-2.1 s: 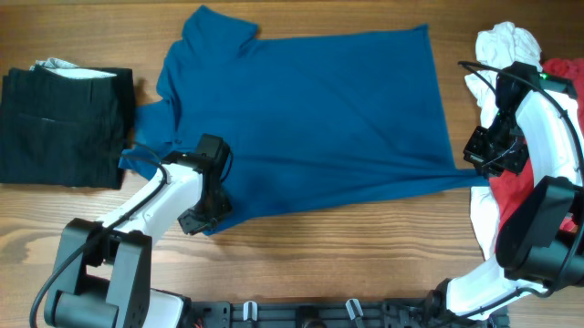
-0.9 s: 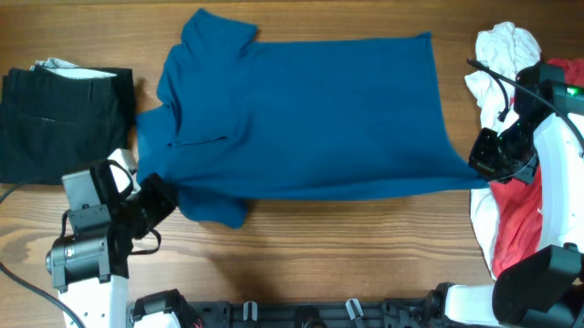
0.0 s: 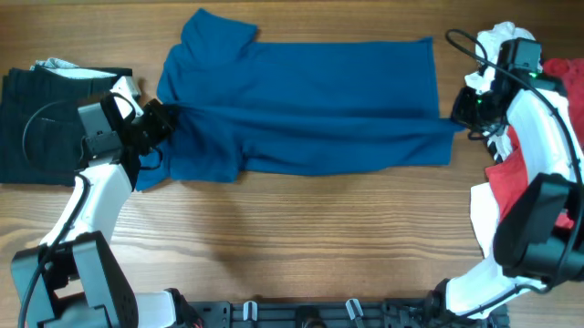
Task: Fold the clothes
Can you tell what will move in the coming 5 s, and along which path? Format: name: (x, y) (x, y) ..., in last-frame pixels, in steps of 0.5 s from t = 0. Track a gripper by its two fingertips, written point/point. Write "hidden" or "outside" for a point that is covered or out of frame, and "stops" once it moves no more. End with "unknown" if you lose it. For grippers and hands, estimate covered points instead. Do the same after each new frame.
robot's left gripper: (173, 107)/(173, 107) (166, 115)/(180, 105) (184, 172)/(198, 160) (183, 177)/(200, 162) (196, 174)/(211, 162) (211, 172)/(233, 162) (216, 175)/(238, 169) (224, 168)/(233, 166) (247, 111)/(247, 111) (250, 98)/(252, 98) (161, 163)/(182, 150)
robot's right gripper: (459, 118)/(459, 118) (447, 116)/(459, 121) (437, 155)/(445, 158) stops

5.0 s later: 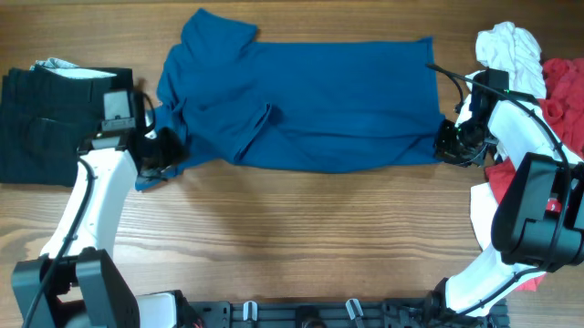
blue t-shirt: (292, 101) (292, 101) (292, 101) (284, 105) (277, 120) (279, 124) (288, 141) (293, 153) stops
robot's left gripper: (161, 163)/(182, 150) (149, 173)/(161, 166) (149, 159)/(149, 159) (119, 169)/(119, 169) (122, 211)/(123, 211) (121, 207)/(121, 207) (123, 212)/(123, 212) (124, 223)/(124, 223) (124, 205)/(144, 181) (168, 198)/(195, 179) (169, 197)/(196, 178)
robot's right gripper: (436, 156)/(445, 160) (436, 156)/(445, 160) (436, 156)/(445, 160) (439, 160)/(446, 163) (453, 165)/(457, 167) (418, 148)/(434, 155) (442, 177)/(442, 178) (462, 208)/(462, 208) (448, 181)/(462, 189) (438, 179)/(456, 189) (441, 180)/(449, 185)

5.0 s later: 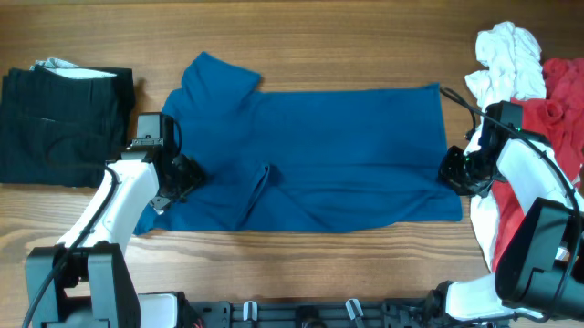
robot's left gripper: (169, 197)/(196, 178) (169, 195)/(195, 177) (170, 194)/(196, 175) (170, 193)/(196, 174) (169, 186)/(196, 169) (171, 216)/(197, 201) (146, 199)/(182, 175) (160, 97)/(196, 85) (177, 92)/(180, 91) (182, 104)/(182, 104) (182, 104)/(182, 104)
robot's right gripper: (439, 178)/(451, 185) (439, 148)/(446, 153) (409, 170)/(421, 176) (415, 158)/(430, 166) (424, 156)/(442, 166) (422, 192)/(437, 200) (432, 177)/(459, 192) (417, 164)/(451, 178) (419, 167)/(448, 180) (426, 106)/(453, 119) (427, 110)/(448, 120)

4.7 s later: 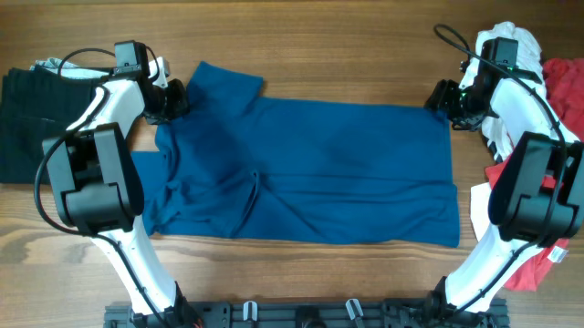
blue t-shirt: (291, 165) (291, 165) (291, 166) (289, 180) (287, 197) (286, 201) (283, 202) (283, 202) (285, 204) (290, 207) (292, 209)
robot's left gripper: (182, 104)/(182, 104) (182, 104)/(182, 104) (182, 108)/(182, 108) (150, 140)/(150, 140) (153, 174)/(153, 174) (140, 180)/(140, 180) (149, 208)/(149, 208) (152, 211)/(152, 211) (192, 171)/(210, 164) (250, 217)/(256, 216) (216, 200)/(224, 196)
robot's right gripper: (427, 106)/(452, 118) (428, 106)/(446, 115) (434, 115)/(435, 115) (467, 142)/(467, 142) (478, 176)/(478, 176) (478, 181)/(478, 181) (461, 209)/(473, 215) (436, 191)/(450, 199) (425, 199)/(440, 208) stops

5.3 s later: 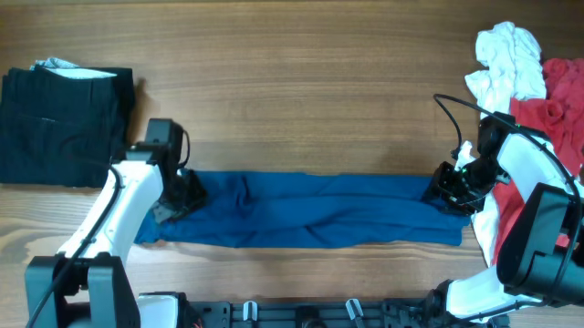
blue t-shirt: (292, 209) (287, 207) (288, 205) (292, 209) (297, 196) (297, 196) (297, 191) (297, 180) (278, 183) stops
robot's left gripper: (185, 211)/(196, 204) (161, 214)/(173, 201) (159, 189)/(172, 176) (166, 199)/(183, 180) (165, 144)/(181, 125) (169, 186)/(188, 166) (168, 184)/(188, 165) (161, 170)/(182, 150) (162, 173)/(183, 153) (163, 177)/(184, 156) (161, 208)/(188, 187)
robot's right gripper: (424, 200)/(441, 210) (424, 197)/(442, 207) (419, 165)/(435, 175) (424, 188)/(443, 201) (428, 115)/(445, 128) (443, 169)/(478, 186) (444, 180)/(446, 181) (448, 124)/(449, 124) (346, 161)/(347, 161) (346, 161)/(369, 160) (373, 170)/(398, 172)

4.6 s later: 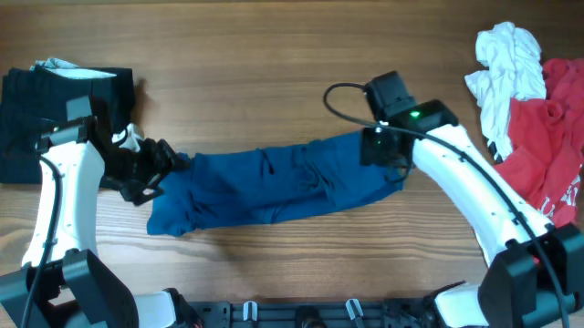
blue t-shirt: (274, 184) (274, 183) (282, 179) (240, 160) (260, 164) (275, 168) (278, 169) (279, 169) (273, 169) (272, 169) (283, 173)
robot's left gripper: (163, 187)/(186, 166) (163, 209)/(190, 188) (198, 196)/(198, 195) (130, 134)/(130, 134) (247, 146)/(247, 146) (272, 155)/(272, 155) (276, 148)/(277, 148) (301, 152)/(317, 149) (182, 132)/(195, 123) (188, 155)/(202, 145) (188, 157)/(202, 147)
robot's right gripper: (366, 155)/(391, 156) (373, 170)/(397, 171) (371, 170)/(395, 171) (400, 150)/(426, 156) (403, 153)/(429, 158) (397, 155)/(419, 159) (336, 173)/(353, 175) (329, 174)/(347, 176) (326, 145)/(348, 144) (266, 197)/(287, 187) (350, 188)/(365, 192)

